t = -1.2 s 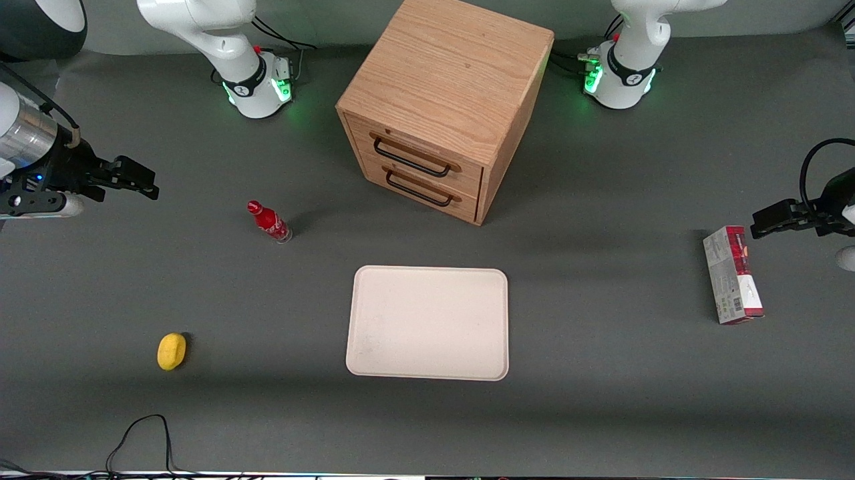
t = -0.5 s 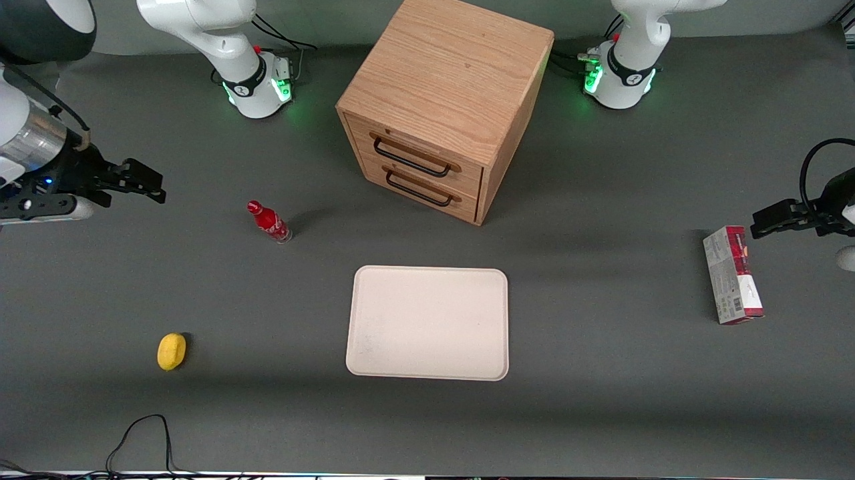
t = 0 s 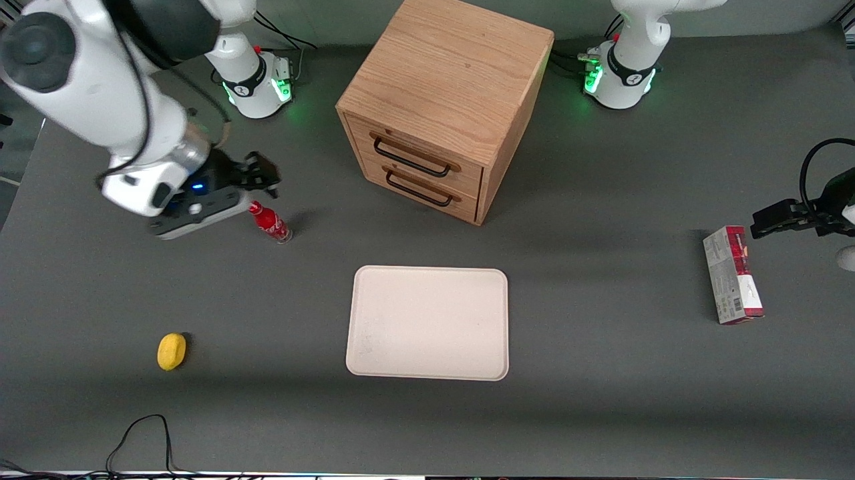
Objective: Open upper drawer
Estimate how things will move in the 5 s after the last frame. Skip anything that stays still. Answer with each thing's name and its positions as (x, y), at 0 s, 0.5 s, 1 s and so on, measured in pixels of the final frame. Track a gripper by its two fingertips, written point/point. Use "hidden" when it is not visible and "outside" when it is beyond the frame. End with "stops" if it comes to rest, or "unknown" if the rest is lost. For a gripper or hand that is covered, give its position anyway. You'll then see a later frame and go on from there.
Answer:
wooden upper drawer with black handle: (434, 109) (434, 109) (434, 109) (434, 109) (434, 109) (432, 113) (421, 135) (400, 174) (393, 187) (386, 199) (382, 207)
gripper: (221, 214)/(270, 196) (322, 174)/(357, 138) (363, 182)/(380, 140) (387, 189)/(402, 148) (395, 193)/(410, 154) (393, 201)/(408, 163) (382, 230)/(398, 192) (346, 272)/(365, 234) (327, 300)/(350, 262) (303, 317)/(330, 277) (217, 291)/(263, 256)

